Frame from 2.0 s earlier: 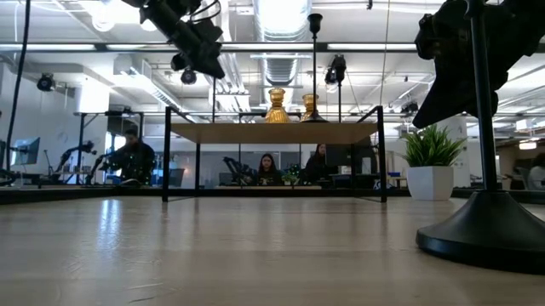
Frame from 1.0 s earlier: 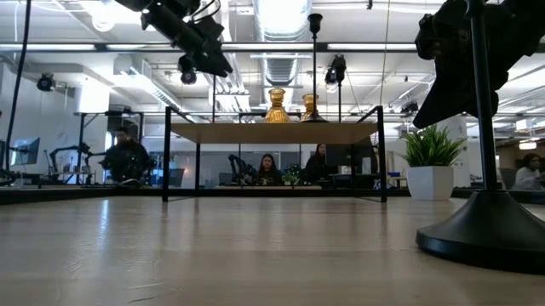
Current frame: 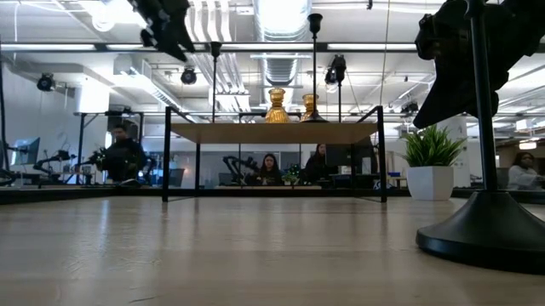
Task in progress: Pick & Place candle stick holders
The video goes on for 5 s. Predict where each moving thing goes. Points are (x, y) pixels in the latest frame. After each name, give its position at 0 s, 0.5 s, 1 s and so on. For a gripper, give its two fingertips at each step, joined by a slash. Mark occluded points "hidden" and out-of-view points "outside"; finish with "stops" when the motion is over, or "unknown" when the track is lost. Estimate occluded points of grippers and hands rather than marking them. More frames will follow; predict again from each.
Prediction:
tall black candlestick holder: (488, 140) (488, 140) (488, 140) (488, 140) (488, 140) (488, 140) (488, 140) (493, 140) (507, 140) (515, 141) (523, 139)
robot's left gripper: (186, 59)/(194, 50) (148, 19)/outside outside (236, 23)/outside (200, 16)/outside outside outside stops
robot's right gripper: (416, 127)/(416, 127) (416, 127)/(416, 127) (414, 126)/(414, 126) (415, 109)/(415, 109) (527, 69)/(527, 69) (519, 80)/(493, 92) (490, 85)/(442, 107) (526, 64)/(450, 101) (463, 35)/(457, 39) (460, 50)/(453, 55) (505, 77)/(443, 110)

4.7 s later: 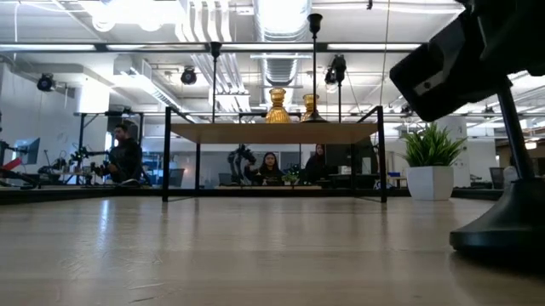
tall black candlestick holder: (516, 141) (528, 137) (533, 136) stops
robot's right gripper: (482, 75)/(452, 92) (523, 90)/(443, 128) outside/(507, 193) outside outside outside/(537, 195) outside/(534, 197) outside/(520, 193) outside/(521, 193) outside/(521, 193) outside/(508, 191)

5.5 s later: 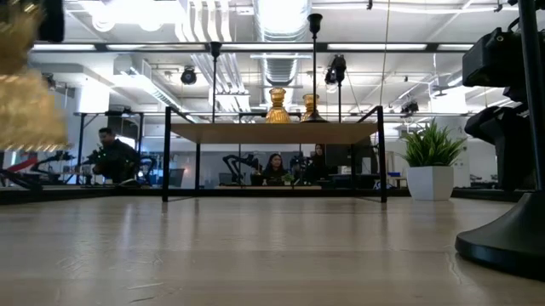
amber ribbed glass candle holder: (19, 82) (188, 36) (223, 72) (233, 77) (239, 79) (237, 92) (230, 96) (229, 95) (236, 97) (240, 105) (241, 107)
robot's left gripper: (4, 35)/(2, 29) (169, 4)/outside (210, 63)/(213, 61) (221, 52)/(223, 50) (228, 64)/(231, 63) (225, 80)/(228, 79) (222, 80)/(224, 79) (219, 79)/(221, 78) (228, 80)/(231, 79) (233, 89)/(235, 88) (231, 93)/(233, 93)
robot's right gripper: outside/(508, 190) (543, 184)/(505, 190) (541, 178)/(502, 186) (539, 187)/(502, 191) outside/(507, 200) outside/(519, 198) (432, 57)/(415, 71) outside outside outside outside/(451, 0)

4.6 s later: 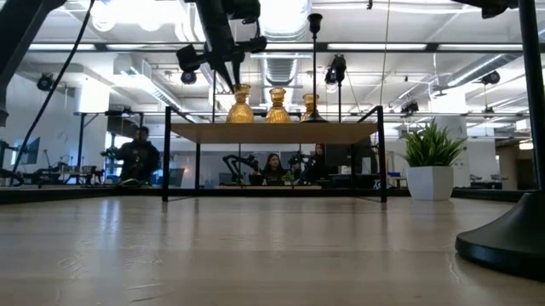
robot's left gripper: (233, 91)/(235, 90) (233, 94)/(235, 93) (234, 94)/(236, 94) (236, 98)/(239, 97) (237, 98)/(241, 96) (236, 98)/(243, 96) (234, 95)/(244, 92) (238, 85)/(247, 81) (240, 61)/(249, 55) (248, 27)/(259, 23) (223, 87)/(224, 88)
robot's right gripper: outside outside/(451, 0) outside/(451, 0) (453, 0)/(451, 2) (454, 6)/(452, 7) (454, 6)/(452, 7) (454, 6)/(452, 7) (454, 6)/(452, 7) (454, 6)/(452, 7) (454, 12)/(452, 13) (448, 27)/(448, 28)

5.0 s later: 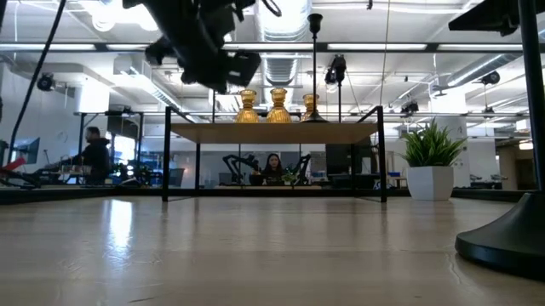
robot's left gripper: (223, 87)/(224, 88) (252, 80)/(252, 80) (256, 83)/(256, 83) (251, 90)/(251, 90) (247, 94)/(247, 94) (247, 102)/(247, 102) (249, 102)/(249, 102) (250, 93)/(250, 93) (249, 13)/(249, 13) outside outside
robot's right gripper: (448, 27)/(448, 28) (448, 29)/(449, 29) (449, 29)/(449, 30) (449, 30)/(449, 30) (449, 30)/(450, 31) (449, 31)/(450, 31) (449, 31)/(450, 31) (449, 31)/(450, 31) (449, 31)/(450, 31) (436, 19)/(435, 19) (478, 35)/(478, 35)

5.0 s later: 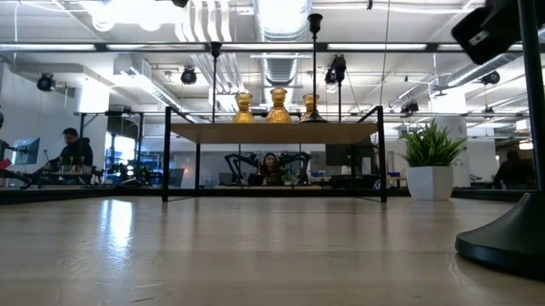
tall black candlestick holder: (534, 136) (534, 136) (534, 136) (536, 119) (520, 98) (428, 58) (336, 17) (292, 1) (281, 2) stops
robot's right gripper: (478, 35)/(478, 35) outside outside/(540, 79) outside/(508, 79) outside outside outside outside stops

